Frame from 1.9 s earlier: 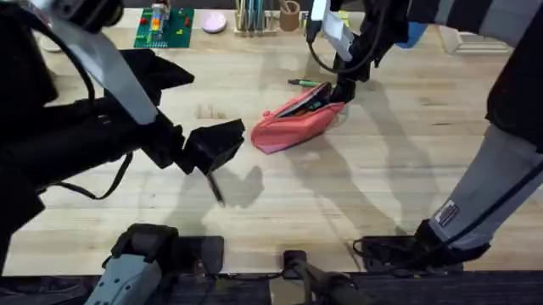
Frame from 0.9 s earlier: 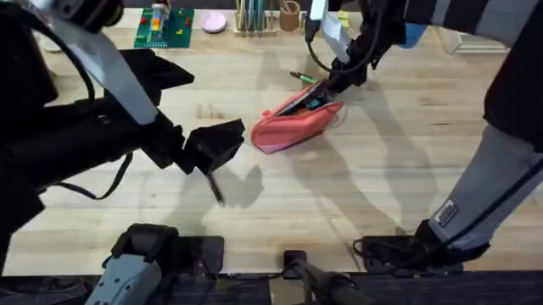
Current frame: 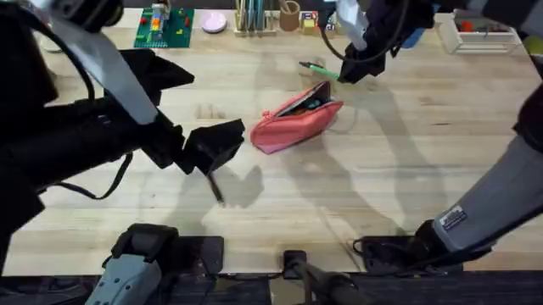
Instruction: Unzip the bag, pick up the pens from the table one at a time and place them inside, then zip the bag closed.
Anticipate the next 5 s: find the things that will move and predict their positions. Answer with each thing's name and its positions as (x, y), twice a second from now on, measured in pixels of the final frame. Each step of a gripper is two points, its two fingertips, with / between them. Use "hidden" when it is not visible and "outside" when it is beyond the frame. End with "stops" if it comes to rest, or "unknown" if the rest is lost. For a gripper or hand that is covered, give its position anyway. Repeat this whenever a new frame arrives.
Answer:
green pen: (324, 71) (339, 56) (336, 65) (334, 74) (330, 81) (327, 91) (314, 98) (305, 106) (311, 105) (303, 111) (308, 118)
robot's right gripper: (338, 76)/(338, 76) (357, 62)/(357, 62) (361, 61)/(361, 61) (353, 65)/(353, 64) (352, 72)/(352, 72) (348, 90)/(347, 89) (331, 92)/(331, 92) (318, 102)/(318, 102) (327, 100)/(327, 100) (312, 109)/(312, 109) (313, 113)/(307, 106)

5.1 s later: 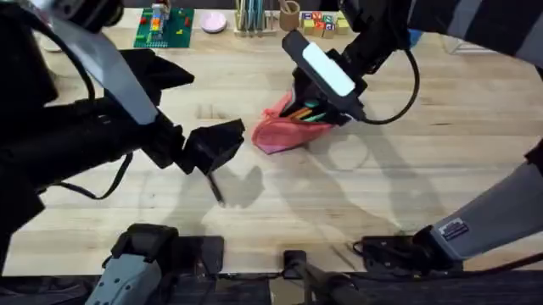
robot's left gripper: (195, 79)/(238, 118) (195, 79)/(238, 118) (195, 79)/(238, 118) (195, 79)/(238, 118) (173, 83)/(223, 104) (148, 117)/(197, 104) (152, 125)/(198, 108) (169, 149)/(212, 132) (185, 163)/(224, 144) (188, 178)/(224, 158) (186, 189)/(221, 168)
robot's right gripper: (318, 118)/(300, 99) (318, 119)/(292, 90) (327, 108)/(304, 69) (342, 92)/(340, 43) (344, 84)/(354, 38) (344, 84)/(355, 38) (344, 84)/(355, 38) (346, 83)/(357, 36) stops

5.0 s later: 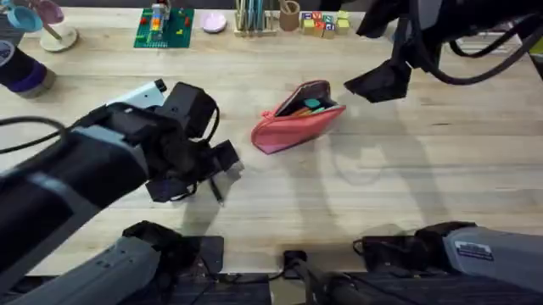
black pen: (210, 180) (210, 180) (212, 179) (210, 175) (210, 158) (215, 84) (249, 33) (303, 35) (327, 68) (323, 86) (315, 98)
robot's left gripper: (186, 189)/(221, 168) (190, 187)/(223, 168) (206, 177)/(214, 172) (211, 173)/(211, 173) (206, 164)/(206, 164) (209, 83)/(209, 83) (246, 3)/(247, 3) (309, 22)/(309, 22) (335, 54)/(335, 54) (328, 95)/(328, 95) (327, 94)/(327, 94)
robot's right gripper: (345, 80)/(357, 32) (345, 80)/(357, 32) (345, 80)/(357, 32) (345, 80)/(357, 32) (345, 80)/(357, 31) (345, 80)/(357, 32) (367, 71)/(386, 19) (378, 62)/(400, 12) stops

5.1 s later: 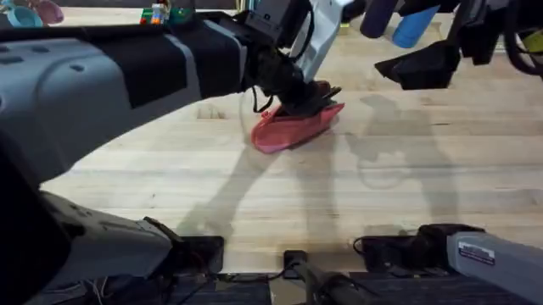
black pen: (313, 101) (301, 106) (300, 108) hidden (296, 108) stops
robot's left gripper: (321, 101)/(321, 101) (299, 108)/(299, 108) (286, 96)/(303, 121) (285, 89)/(306, 120) (267, 22)/(300, 56) (231, 27)/(263, 54) (217, 38)/(242, 74) (206, 54)/(221, 98) (218, 90)/(229, 130) (214, 104)/(226, 141) (214, 104)/(226, 141)
robot's right gripper: (378, 61)/(400, 10) (377, 61)/(400, 10) (377, 61)/(400, 10) (377, 61)/(400, 10) (377, 61)/(400, 10) (377, 61)/(400, 10) (377, 60)/(400, 9) (378, 60)/(400, 9) (377, 60)/(400, 9) (377, 60)/(400, 9) (355, 62)/(372, 7)

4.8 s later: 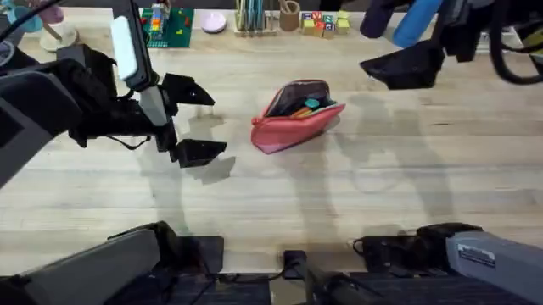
robot's right gripper: (363, 59)/(382, 5) (340, 66)/(359, 14) (299, 82)/(312, 36) (264, 126)/(268, 81) (253, 142)/(250, 97) (254, 141)/(248, 96) (257, 131)/(251, 85) (247, 129)/(248, 89) (246, 137)/(251, 103) (247, 137)/(252, 107) (250, 124)/(251, 119)

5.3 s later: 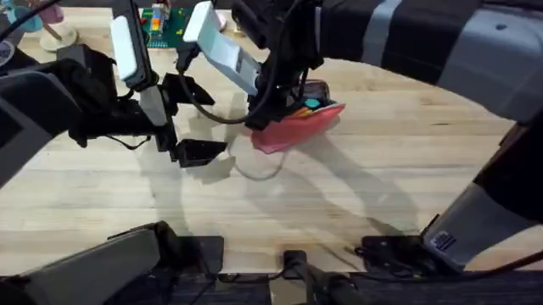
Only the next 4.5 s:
robot's left gripper: (214, 104)/(226, 141) (214, 104)/(226, 141) (214, 104)/(226, 141) (217, 101)/(229, 137) (230, 100)/(240, 131) (253, 100)/(258, 133) (258, 97)/(262, 131) (260, 113)/(260, 113) stops
robot's right gripper: (251, 121)/(251, 121) (248, 117)/(248, 117) (251, 105)/(251, 105) (253, 102)/(253, 102) (253, 102)/(253, 102) (253, 102)/(253, 102) (253, 102)/(253, 101) (253, 102)/(253, 102) (257, 102)/(257, 102) (277, 94)/(277, 94)

